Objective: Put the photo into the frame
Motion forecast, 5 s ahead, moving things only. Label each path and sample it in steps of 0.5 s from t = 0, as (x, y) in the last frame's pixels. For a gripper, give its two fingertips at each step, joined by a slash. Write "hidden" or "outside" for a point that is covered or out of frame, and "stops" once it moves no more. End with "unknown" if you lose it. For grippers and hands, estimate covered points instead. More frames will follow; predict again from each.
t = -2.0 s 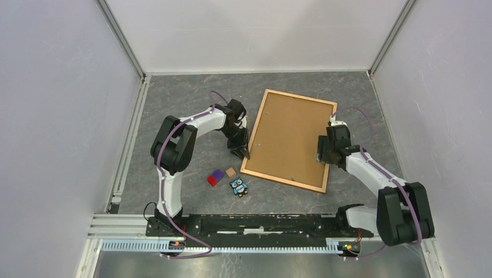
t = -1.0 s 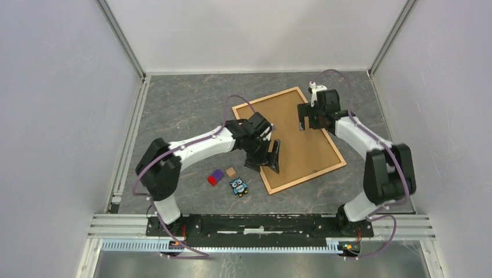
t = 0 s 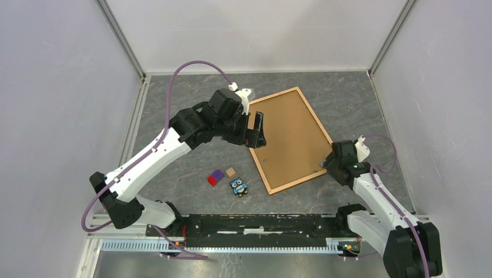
robot's left gripper: (244, 138)/(265, 143) (256, 139)/(276, 143) (234, 127)/(252, 123) (220, 126)/(236, 120) (227, 138)/(239, 134) (228, 147)/(234, 145) (230, 151)/(236, 149) stops
robot's right gripper: (324, 165)/(336, 176) (329, 166)/(332, 168) (346, 153)/(346, 153) (335, 133)/(340, 134) (318, 134)/(337, 138) (324, 147)/(343, 153) (330, 141)/(348, 147) (334, 138)/(350, 146) (336, 137)/(349, 146) (336, 136)/(347, 144) (337, 138)/(345, 144)

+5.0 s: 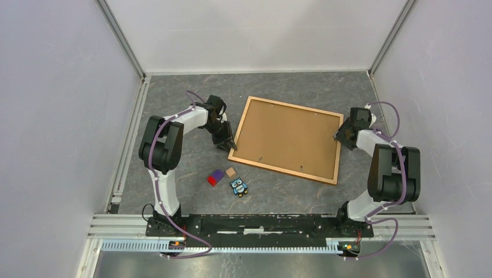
wooden picture frame with photo: (289, 137) (289, 137) (289, 138) (291, 138) (294, 139) (297, 140) (299, 142) stops
robot's left gripper: (232, 152)/(237, 150) (232, 152)/(237, 150) (232, 152)/(237, 150) (232, 152)/(237, 150) (235, 155)/(239, 153) (251, 171)/(255, 171) (270, 189)/(277, 188) (275, 175)/(292, 180) (251, 135)/(269, 138) (243, 127)/(262, 128) (234, 135)/(250, 134)
robot's right gripper: (337, 138)/(345, 144) (337, 138)/(344, 144) (338, 139)/(343, 142) (336, 135)/(353, 142) (329, 149)/(348, 154) (333, 137)/(351, 142) (324, 114)/(342, 116) (315, 112)/(334, 114) (339, 152)/(353, 163) (342, 154)/(349, 160) (347, 145)/(347, 145)

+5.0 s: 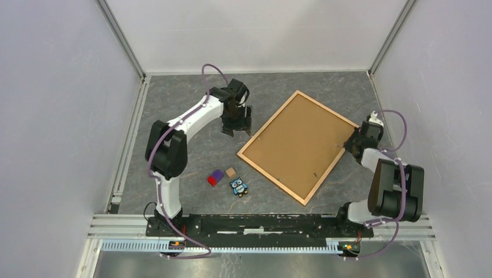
wooden picture frame with photo: (300, 143) (293, 143) stops
robot's left gripper: (234, 135)/(250, 135) (238, 149)/(247, 149) (241, 153)/(245, 153) stops
robot's right gripper: (347, 145)/(347, 145) (335, 136)/(338, 137) (329, 140)/(343, 143) (327, 137)/(340, 141) (328, 139)/(337, 142) (329, 140)/(337, 142) (332, 141)/(336, 141) (317, 139)/(332, 142) (315, 149)/(334, 149) (308, 168)/(324, 168) (310, 169)/(324, 168)

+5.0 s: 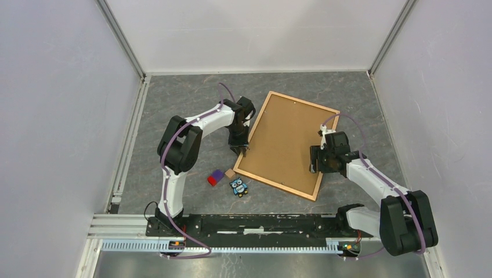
robot's left gripper: (241, 156)/(245, 156) (241, 156)/(245, 156) (240, 156)/(244, 156) (240, 156)/(244, 156) (240, 156)/(244, 156) (240, 156)/(244, 156) (242, 157)/(246, 157) (242, 157)/(246, 157) (243, 157)/(247, 157) (245, 158)/(249, 158) (250, 163)/(253, 162)
robot's right gripper: (310, 169)/(324, 168) (315, 168)/(323, 168) (317, 167)/(322, 168) (317, 167)/(322, 167) (315, 167)/(323, 167) (317, 167)/(322, 167) (313, 166)/(325, 166) (318, 165)/(328, 167) (321, 168)/(327, 170) (318, 156)/(334, 161) (320, 145)/(338, 150)

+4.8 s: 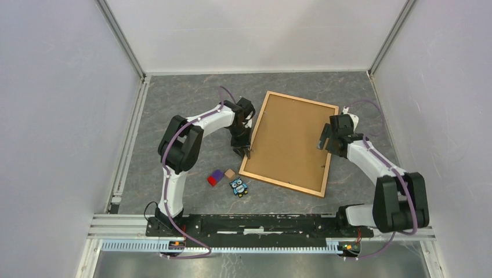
wooden picture frame with photo: (292, 141) (291, 138) (290, 138) (290, 138) (292, 136) (289, 134) (286, 131) (286, 133) (285, 140) (287, 140) (287, 134)
robot's left gripper: (246, 158)/(249, 158) (258, 173)/(262, 171) (269, 180)/(284, 178) (243, 130)/(259, 125) (241, 134)/(256, 131) (240, 141)/(255, 138) (241, 142)/(256, 138) (245, 143)/(261, 142) (279, 165)/(289, 183) (297, 186)/(300, 209) (302, 175)/(303, 179)
robot's right gripper: (324, 147)/(344, 154) (310, 128)/(328, 132) (308, 112)/(327, 113) (330, 165)/(346, 175) (336, 159)/(340, 162) (338, 135)/(338, 135) (332, 137)/(341, 139) (335, 139)/(336, 139) (336, 152)/(336, 152) (339, 150)/(339, 150) (341, 147)/(341, 147)

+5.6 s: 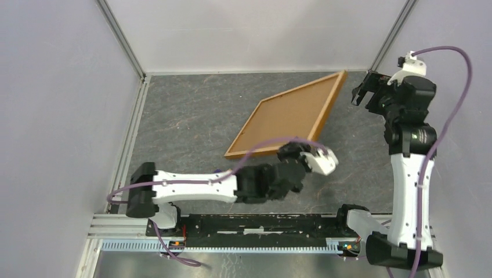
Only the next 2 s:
wooden picture frame with photo: (287, 119) (288, 104) (310, 125) (330, 143) (329, 148)
robot's left gripper: (298, 137)/(302, 142) (258, 85)/(263, 86) (264, 110)/(266, 107) (283, 127)/(284, 124) (271, 141)/(283, 131)
robot's right gripper: (355, 90)/(382, 96) (354, 88)/(380, 93) (348, 92)/(373, 97) (343, 99)/(367, 102) (333, 109)/(354, 111)

